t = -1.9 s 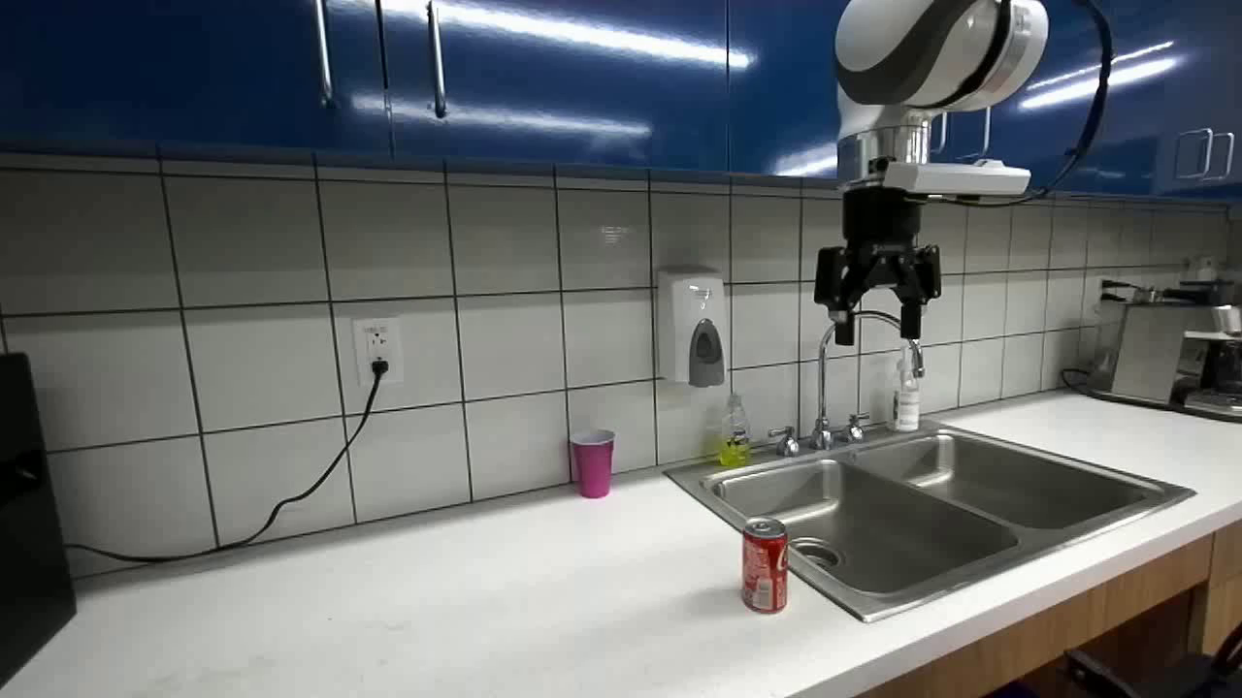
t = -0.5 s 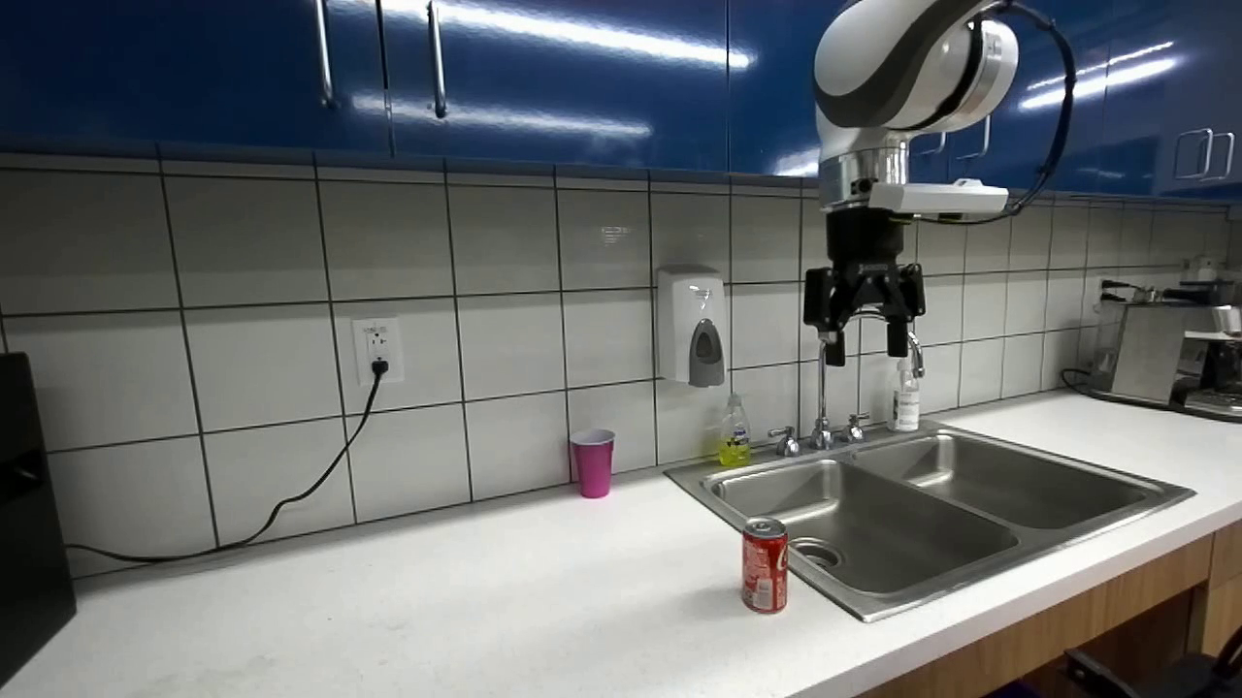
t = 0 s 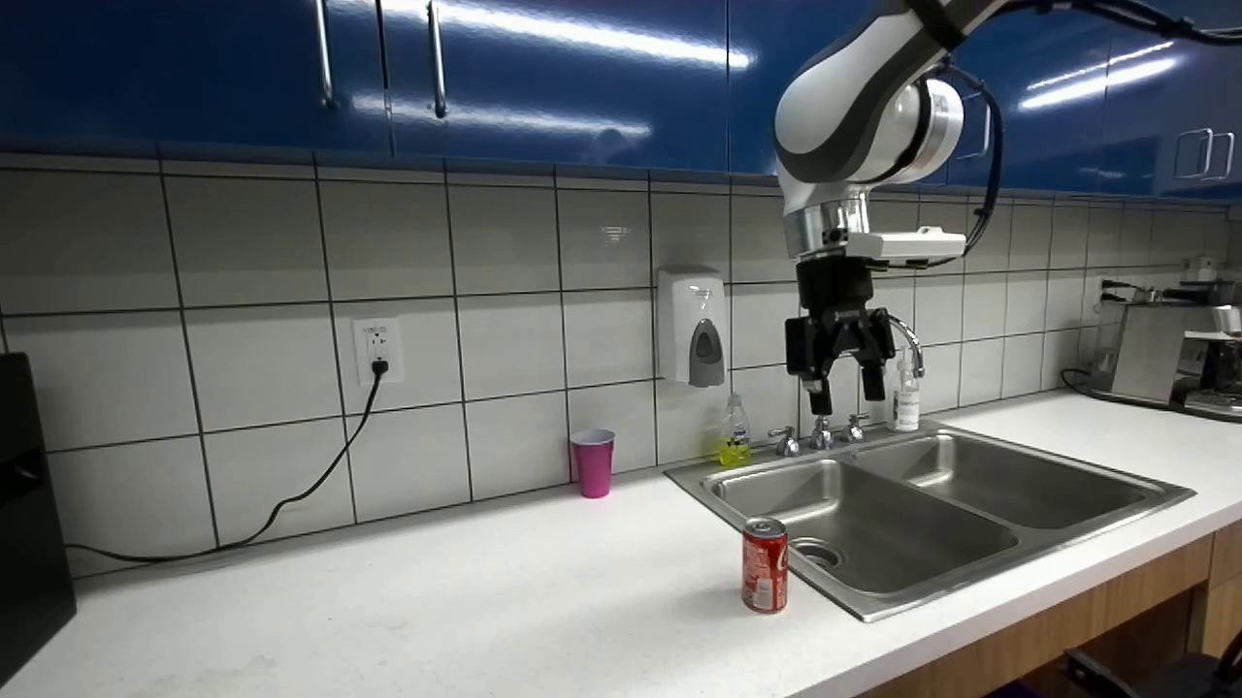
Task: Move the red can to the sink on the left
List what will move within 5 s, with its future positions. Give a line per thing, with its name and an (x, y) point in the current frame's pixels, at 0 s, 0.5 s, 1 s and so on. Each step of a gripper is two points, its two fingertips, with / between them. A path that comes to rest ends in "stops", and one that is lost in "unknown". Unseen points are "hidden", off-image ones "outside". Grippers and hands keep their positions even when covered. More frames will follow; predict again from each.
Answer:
gripper: (871, 399)/(826, 413) (841, 452)/(801, 469) (839, 501)/(804, 521) (830, 525)/(800, 547) (812, 533)/(786, 553) (800, 534)/(776, 554) (788, 534)/(765, 554) (779, 537)/(756, 557) stops

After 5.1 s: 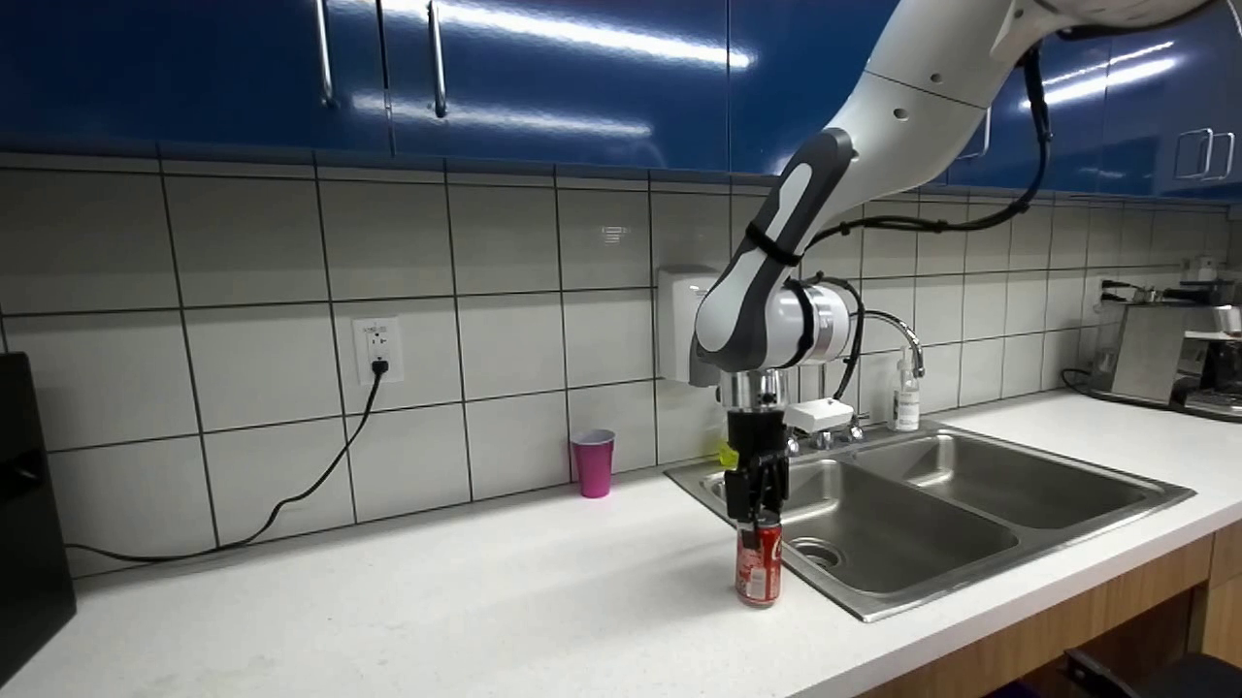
red soda can: (759, 558) (756, 528) (798, 504) (854, 493) (880, 507) (884, 542) (881, 564) stops
gripper: (770, 535)/(754, 548) (766, 510)/(748, 522) (812, 490)/(791, 499) (870, 480)/(844, 487) (898, 494)/(870, 500) (898, 532)/(870, 538) (896, 559)/(867, 565) (898, 552)/(859, 559) (877, 507)/(835, 513) (861, 477)/(819, 485) (866, 491)/(824, 502)

